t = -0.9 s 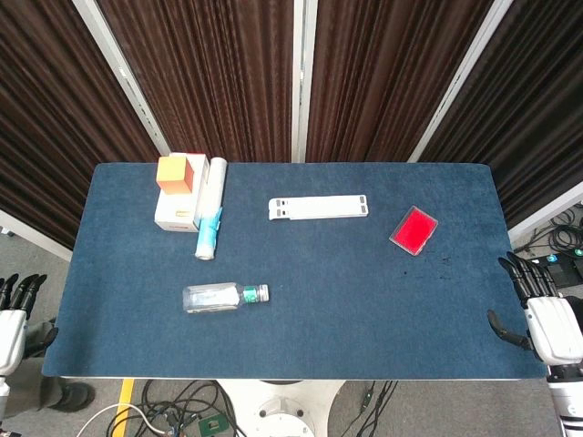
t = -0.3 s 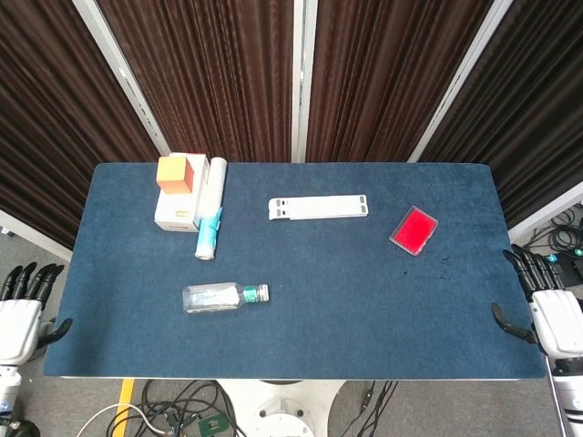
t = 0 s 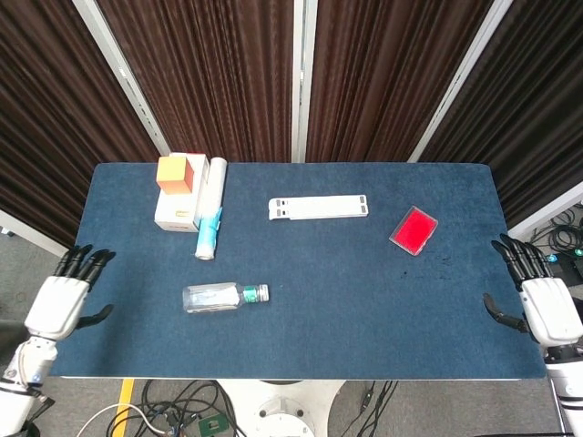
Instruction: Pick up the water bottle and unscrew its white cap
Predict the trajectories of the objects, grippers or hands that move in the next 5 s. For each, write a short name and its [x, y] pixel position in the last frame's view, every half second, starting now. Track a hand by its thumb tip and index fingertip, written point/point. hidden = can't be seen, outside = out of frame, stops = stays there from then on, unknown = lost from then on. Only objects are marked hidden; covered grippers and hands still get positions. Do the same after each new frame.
clear plastic water bottle: [222, 297] [222, 297] [222, 297] [224, 297] [242, 301] [261, 303] [266, 302] stops
white bottle cap: [264, 292] [264, 292] [264, 292] [264, 288] [289, 292] [311, 294] [316, 293] stops
left robot hand: [111, 306]/[115, 253] [191, 308]/[209, 260] [202, 320]/[222, 274] [212, 315]/[220, 282] [234, 317]/[242, 284] [253, 320]/[262, 285] [258, 319]/[266, 284] stops
right robot hand: [486, 294]/[492, 241] [476, 292]/[479, 240] [475, 295]/[478, 243] [472, 297]/[473, 244] [417, 304]/[403, 259] [363, 311]/[338, 273] [345, 317]/[319, 278] [339, 319]/[311, 281] stops

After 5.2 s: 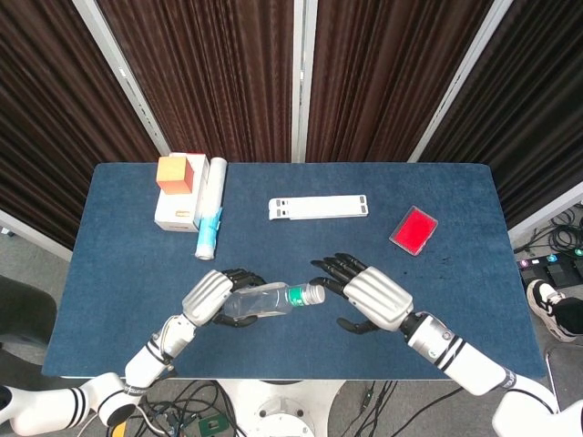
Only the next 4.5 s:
clear plastic water bottle: [265, 300] [266, 300] [268, 298] [268, 298] [267, 298] [260, 297] [241, 291] [233, 291] stops
white bottle cap: [317, 293] [317, 291] [320, 287] [319, 287] [319, 286] [327, 284] [356, 284] [356, 289] [352, 283] [353, 271]
left robot hand: [257, 317]/[266, 282] [258, 317]/[267, 282] [262, 316]/[269, 280] [261, 317]/[268, 280] [260, 317]/[267, 281] [250, 317]/[258, 280] [221, 315]/[238, 271] [182, 305]/[193, 255] [115, 297]/[112, 246] [71, 296]/[61, 246]
right robot hand: [338, 320]/[309, 282] [336, 315]/[308, 275] [324, 307]/[300, 270] [322, 299]/[302, 271] [324, 298]/[307, 274] [334, 294]/[319, 272] [362, 294]/[349, 273] [363, 297]/[350, 276] [386, 288]/[374, 258] [424, 277]/[417, 234]

